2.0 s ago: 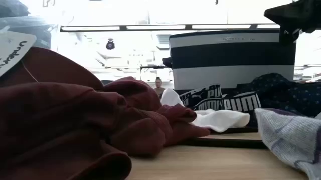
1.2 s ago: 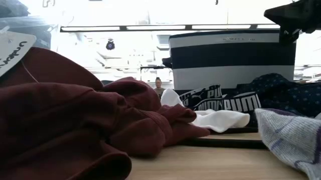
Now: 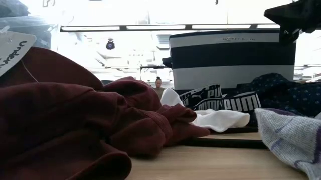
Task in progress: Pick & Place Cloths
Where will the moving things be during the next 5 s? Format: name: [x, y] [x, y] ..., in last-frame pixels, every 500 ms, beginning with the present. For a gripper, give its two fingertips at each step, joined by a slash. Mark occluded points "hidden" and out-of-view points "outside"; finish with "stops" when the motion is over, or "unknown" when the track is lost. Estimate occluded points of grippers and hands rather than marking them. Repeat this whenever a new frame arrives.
navy dotted cloth: [282, 98] [282, 98] [282, 98] [282, 98] [282, 98] [282, 98] [282, 98] [282, 98] [282, 100] [280, 87] [260, 66]
robot's right gripper: [264, 13]/[264, 13] [264, 13]/[264, 13] [260, 17]/[260, 17] outside outside [300, 28]/[305, 37] [294, 72]/[311, 72] [302, 106]/[320, 104] [309, 112]/[315, 112] [289, 81]/[289, 81] [239, 10]/[239, 10]

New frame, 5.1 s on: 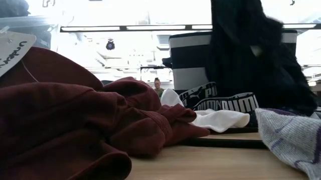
navy dotted cloth: [255, 61] [255, 54] [255, 47] [257, 44] [261, 45] [262, 51] [265, 55] stops
robot's right gripper: outside outside outside outside outside [214, 5]/[216, 5] [205, 8]/[213, 12] outside [263, 14]/[277, 23] [278, 56]/[294, 57] [276, 58]/[282, 59]

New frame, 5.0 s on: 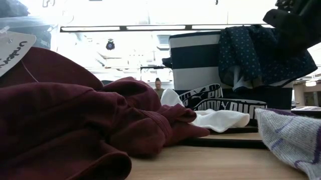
navy dotted cloth: [265, 55] [260, 47] [256, 40] [252, 32] [253, 31] [254, 30] [256, 30] hidden hidden hidden hidden
robot's left gripper: [45, 21]/[44, 20] [45, 21]/[44, 20] [45, 21]/[44, 20] [45, 21]/[44, 20] [45, 21]/[44, 20] [45, 21]/[44, 20] [45, 21]/[44, 20] [45, 21]/[44, 20] [47, 21]/[45, 20] outside outside
robot's right gripper: [276, 58]/[282, 59] [259, 18]/[259, 18] outside outside outside [218, 12]/[218, 12] [212, 26]/[215, 28] [210, 17]/[218, 23] [190, 7]/[197, 15] [184, 4]/[187, 10] [175, 2]/[175, 2]

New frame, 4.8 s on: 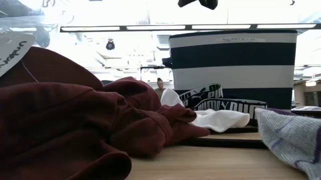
light blue garment: hidden hidden hidden hidden hidden hidden hidden hidden [94, 53] [115, 44] [127, 37]
robot's left gripper: outside outside outside [58, 34]/[63, 17] [25, 85]/[40, 82] [11, 125]/[29, 123] [35, 118]/[36, 117] [74, 51]/[75, 50] outside outside outside
robot's right gripper: [178, 5]/[179, 6] [174, 2]/[174, 2] [174, 2]/[174, 3] [174, 1]/[174, 1] outside outside outside outside outside outside outside

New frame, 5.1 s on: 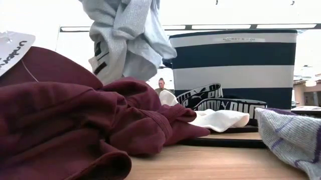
light blue garment: [129, 36] [150, 32] [172, 31] [194, 30] [215, 29] [237, 28] [226, 17] [220, 22] hidden hidden hidden
robot's right gripper: outside outside outside outside outside outside outside [213, 5]/[213, 5] [215, 27]/[219, 30] outside/[214, 7] outside

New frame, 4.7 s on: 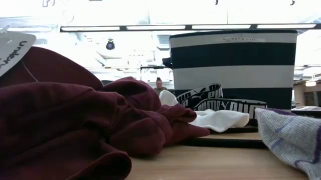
black Puma underwear: [221, 107] [221, 107] [221, 107] [221, 107] [221, 107] [221, 107] [221, 107] [222, 107] [222, 107] [220, 104] [217, 100]
robot's right gripper: outside outside outside/[245, 9] [282, 24]/[281, 38] [249, 68]/[261, 79] [237, 101]/[253, 108] [238, 103]/[249, 108] [246, 107]/[246, 107] [243, 105]/[243, 105] [238, 102]/[238, 102] [220, 77]/[221, 77]

